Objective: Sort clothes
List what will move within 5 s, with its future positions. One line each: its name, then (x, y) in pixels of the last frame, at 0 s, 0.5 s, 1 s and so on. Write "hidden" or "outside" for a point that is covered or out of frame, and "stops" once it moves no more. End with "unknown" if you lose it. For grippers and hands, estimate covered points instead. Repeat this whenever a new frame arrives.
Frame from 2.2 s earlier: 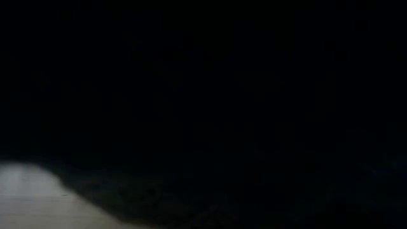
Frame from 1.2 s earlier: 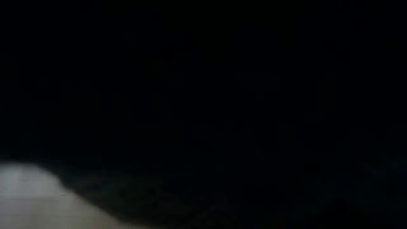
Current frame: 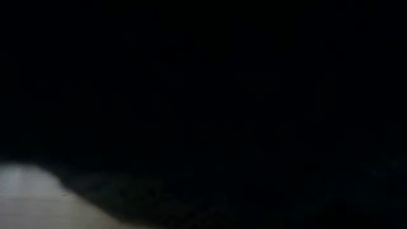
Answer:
dark blue plaid garment: (213, 107) (213, 107) (211, 108) (207, 111) (203, 114) stops

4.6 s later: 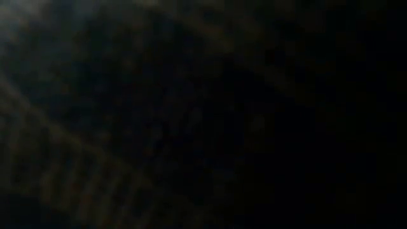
dark blue plaid garment: (203, 114) (203, 114) (203, 114) (203, 114) (203, 114) (204, 115) (205, 116) (205, 116) (209, 120) (212, 124) (213, 126)

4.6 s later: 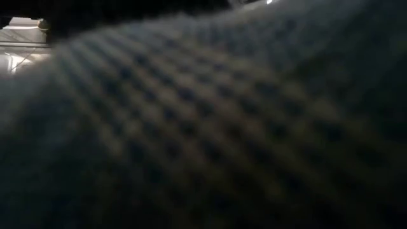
dark blue plaid garment: (212, 125) (213, 127) (213, 128) (214, 128) (214, 128) (214, 128) (214, 128) (214, 128) (206, 118) (203, 114) (203, 114)

